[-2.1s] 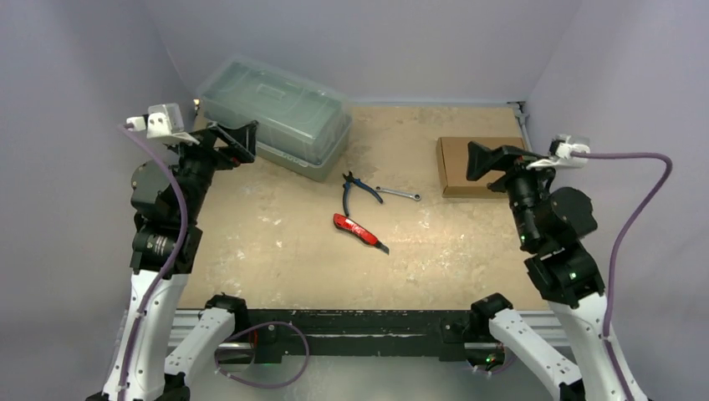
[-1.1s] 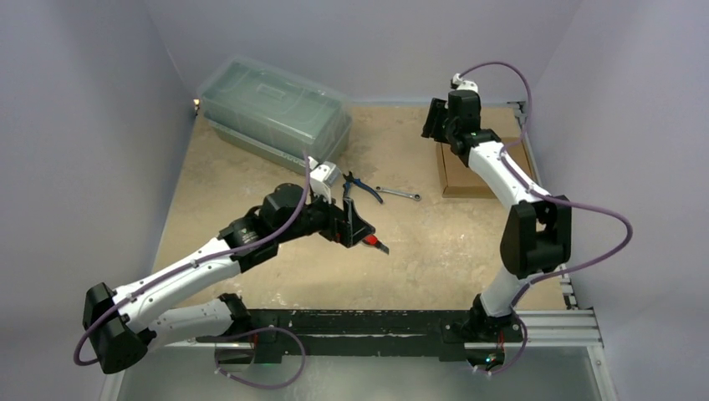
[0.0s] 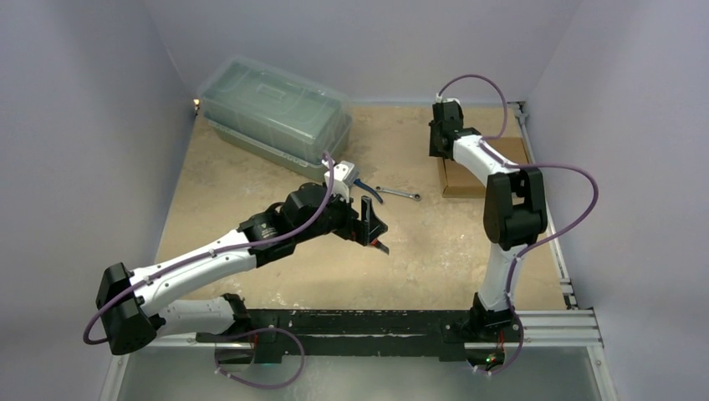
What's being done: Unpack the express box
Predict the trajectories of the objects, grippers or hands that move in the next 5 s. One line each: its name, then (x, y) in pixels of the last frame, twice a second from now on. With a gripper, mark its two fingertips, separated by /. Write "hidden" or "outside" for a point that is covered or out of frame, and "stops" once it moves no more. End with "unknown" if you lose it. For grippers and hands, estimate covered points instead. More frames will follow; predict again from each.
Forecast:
brown cardboard box: (483, 166) (482, 167) (470, 174) (442, 198) (423, 216) (423, 216) (420, 216) (412, 216) stops
red utility knife: (360, 233) (360, 233) (360, 233) (355, 237) (338, 250) stops
blue-handled pliers: (358, 192) (358, 192) (358, 192) (352, 194) (339, 196) stops
small silver wrench: (398, 194) (398, 194) (396, 195) (381, 209) (359, 228) stops
robot's left gripper: (362, 216)/(387, 228) (362, 217)/(386, 229) (361, 218)/(387, 229) (344, 207)/(370, 215) (318, 202)/(348, 203) (362, 201)/(391, 205) (380, 197)/(407, 203) (379, 215)/(405, 220) (372, 212)/(399, 218) (365, 216)/(386, 220) (372, 216)/(380, 216)
robot's right gripper: (437, 150)/(444, 150) (441, 152)/(442, 152) (424, 167)/(424, 167) (387, 209)/(387, 209) (380, 221)/(402, 214) (450, 198)/(477, 213) (440, 214)/(461, 230) (425, 214)/(445, 224) (429, 208)/(451, 219) (427, 217)/(444, 226) (423, 218)/(442, 228)

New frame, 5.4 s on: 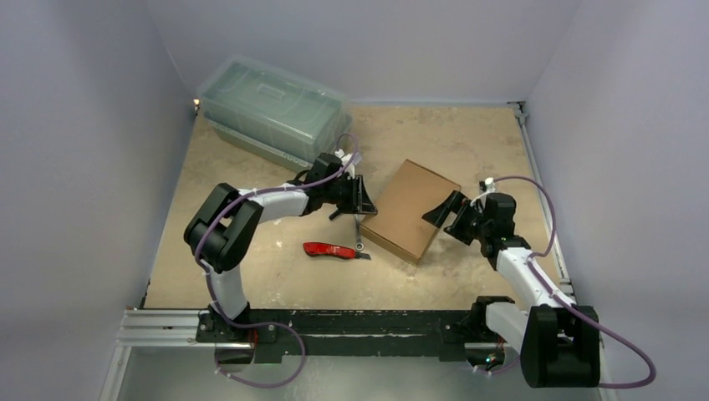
brown cardboard box: (410, 212) (409, 207) (408, 205) (408, 203) (418, 198) (418, 196) (415, 198) (413, 199) (411, 200) stops
robot's left gripper: (371, 212)/(375, 212) (368, 210)/(371, 210) (368, 210)/(371, 210) (368, 210)/(371, 209) (395, 223)/(398, 223) (393, 236)/(395, 236) (382, 225)/(392, 225) (358, 218)/(378, 221) (332, 216)/(355, 219) (341, 222)/(363, 222) (353, 213)/(374, 213)
robot's right gripper: (424, 215)/(443, 228) (427, 214)/(441, 230) (427, 202)/(440, 219) (426, 198)/(435, 212) (433, 179)/(446, 190) (422, 189)/(439, 198) (420, 195)/(435, 205) (419, 205)/(427, 220) (428, 191)/(447, 198) (418, 221)/(435, 224) (396, 233)/(413, 235)

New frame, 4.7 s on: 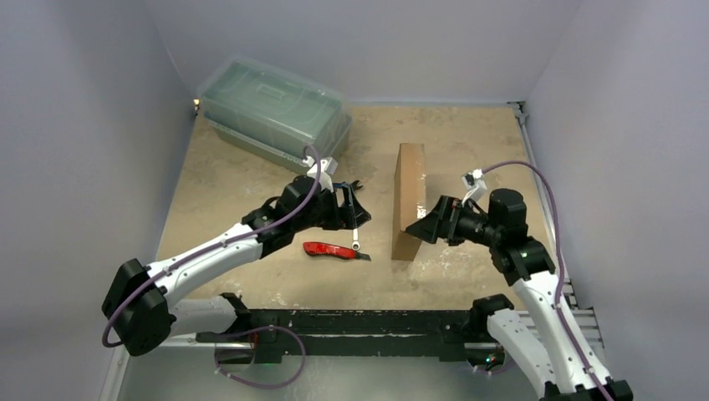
red utility knife: (336, 251) (336, 251) (336, 251) (336, 251) (336, 251) (336, 251) (336, 251) (336, 252) (329, 246) (326, 232) (349, 232)
robot's left gripper: (348, 217)/(369, 217) (355, 210)/(377, 210) (302, 189)/(329, 188) (235, 182)/(267, 171) (196, 189)/(226, 172) (186, 189)/(215, 171) (192, 189)/(222, 172) (201, 189)/(231, 174) (203, 189)/(232, 174) (214, 188)/(244, 174) (318, 195)/(333, 207)
robot's right gripper: (407, 228)/(425, 229) (386, 233)/(400, 235) (384, 226)/(404, 219) (335, 233)/(350, 206) (298, 253)/(320, 227) (297, 268)/(316, 242) (298, 258)/(318, 234) (307, 261)/(322, 240) (308, 252)/(315, 241) (301, 215)/(308, 202) (347, 219)/(346, 208)

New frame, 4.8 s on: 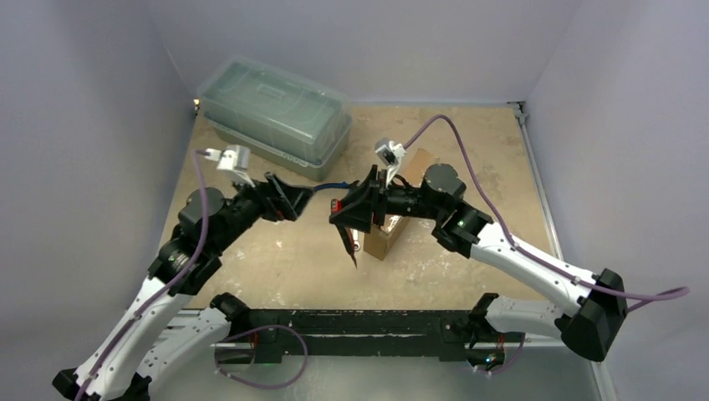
red utility knife: (345, 230) (357, 235) (363, 235) (357, 221) (350, 204) (343, 198) (339, 198) (339, 197) (343, 194) (362, 195) (407, 184)
robot's left gripper: (289, 186)/(314, 189) (336, 202)/(334, 225) (373, 240)/(368, 265) (374, 237)/(376, 245) (354, 213)/(360, 220) (334, 210)/(343, 217) (334, 208)/(342, 215) (335, 208)/(343, 215) (336, 208)/(344, 214) (334, 206)/(351, 220) (313, 184)/(338, 191)
robot's right gripper: (332, 217)/(334, 208) (375, 222)/(369, 208) (368, 220)/(361, 209) (369, 203)/(364, 193) (356, 187)/(364, 182) (338, 186)/(358, 191) (323, 192)/(336, 198) (332, 178)/(340, 184) (333, 182)/(337, 185) (356, 180)/(359, 181) (407, 161)/(411, 159)

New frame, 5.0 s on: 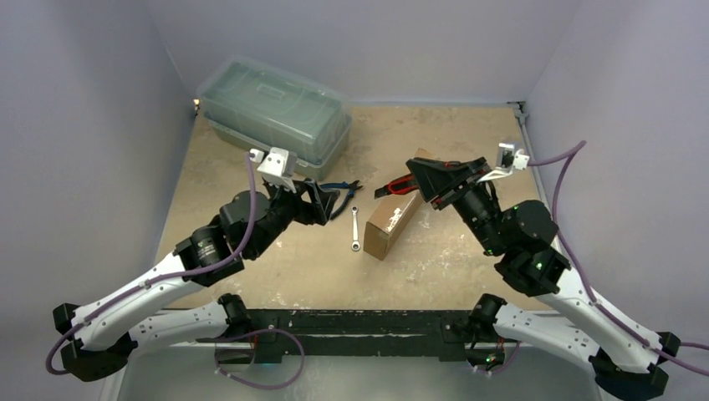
red utility knife: (410, 183) (434, 192) (433, 213) (426, 219) (416, 218) (406, 216) (394, 208) (380, 197) (386, 204) (381, 208) (378, 209)
robot's left gripper: (313, 184)/(338, 191) (318, 187)/(347, 194) (349, 192)/(370, 194) (369, 198)/(383, 202) (370, 203)/(382, 208) stops
robot's right gripper: (409, 160)/(413, 158) (437, 169)/(442, 168) (448, 188)/(455, 187) (401, 212)/(406, 210) (385, 210)/(390, 208) (393, 203)/(398, 200) (371, 190)/(376, 185) (361, 188)/(366, 183) (360, 191)/(365, 185) (360, 203)/(365, 197) (360, 199)/(365, 194)

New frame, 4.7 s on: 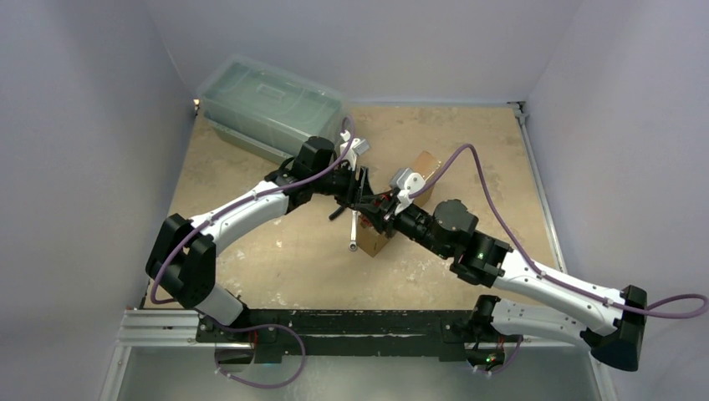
robot's left gripper: (373, 205)/(381, 208) (373, 205)/(381, 208) (373, 204)/(381, 208) (373, 205)/(381, 208) (374, 205)/(382, 208) (375, 206)/(383, 209) (322, 184)/(344, 189) (341, 234)/(358, 243) (341, 243)/(361, 262) (352, 222)/(376, 241) (364, 221)/(383, 238)
robot's right gripper: (357, 203)/(362, 198) (361, 198)/(365, 193) (362, 201)/(366, 195) (355, 204)/(359, 198) (365, 208)/(370, 203) (373, 213)/(378, 208) (371, 207)/(376, 203) stops

